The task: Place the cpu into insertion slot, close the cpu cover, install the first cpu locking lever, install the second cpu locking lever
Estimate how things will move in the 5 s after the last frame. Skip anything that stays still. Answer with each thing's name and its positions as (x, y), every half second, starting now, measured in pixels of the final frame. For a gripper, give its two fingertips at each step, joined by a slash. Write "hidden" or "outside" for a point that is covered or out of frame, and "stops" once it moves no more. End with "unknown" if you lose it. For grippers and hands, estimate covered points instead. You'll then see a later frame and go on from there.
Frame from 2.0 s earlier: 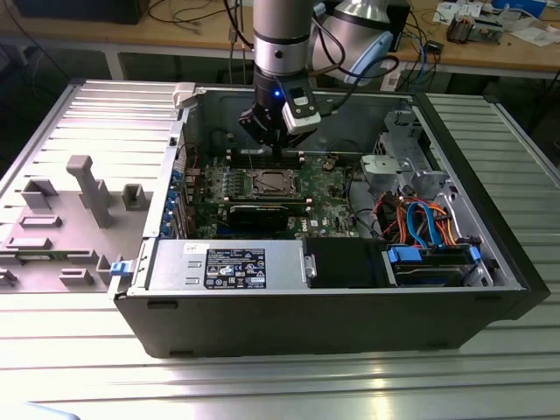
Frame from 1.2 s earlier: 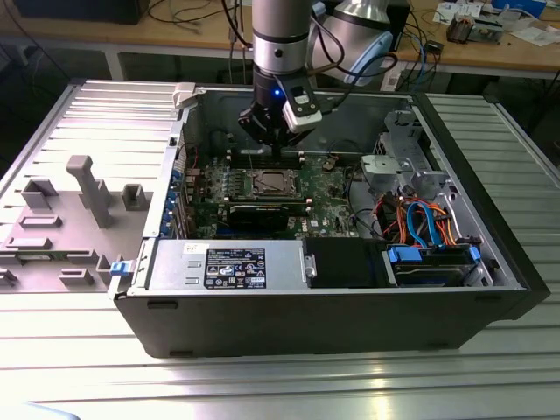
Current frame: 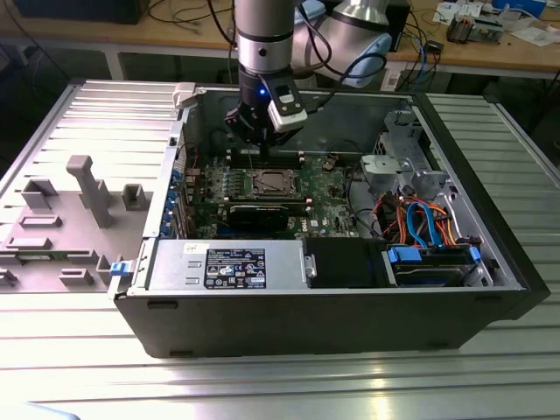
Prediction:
gripper: (264, 160)/(264, 159) (260, 159)/(260, 159) (259, 159)/(259, 159) (258, 159)/(258, 159) (258, 159)/(257, 159) (254, 159)/(254, 159) (252, 159)/(251, 159) (249, 159)/(248, 159) (242, 152)/(241, 152) stops

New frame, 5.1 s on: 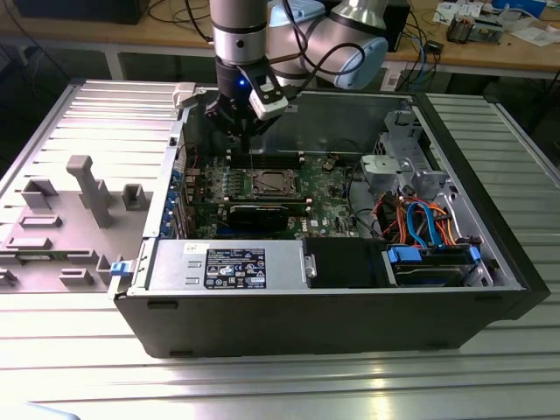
metal cpu locking lever: (251, 160) (259, 160) (265, 160) stops
gripper: (245, 150)/(245, 150) (250, 150)/(250, 150) (254, 150)/(253, 150) (254, 151)/(254, 151) (254, 151)/(254, 151) (254, 151)/(254, 151) (258, 152)/(257, 152) stops

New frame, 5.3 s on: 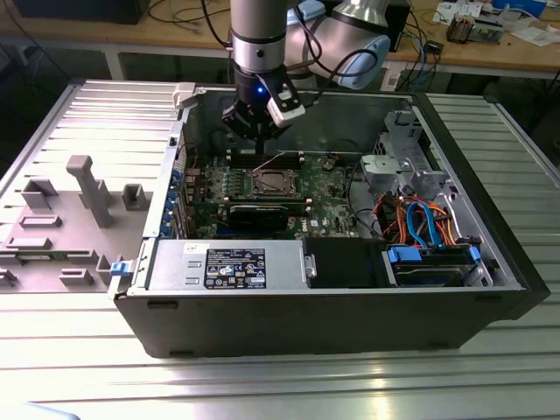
gripper: (259, 153)/(259, 153) (261, 154)/(260, 154) (261, 154)/(260, 154) (261, 154)/(260, 154) (261, 154)/(260, 154) (265, 157)/(265, 157) (266, 158)/(265, 158) (268, 158)/(268, 158) (270, 158)/(270, 158) (273, 159)/(272, 159) (277, 159)/(276, 159)

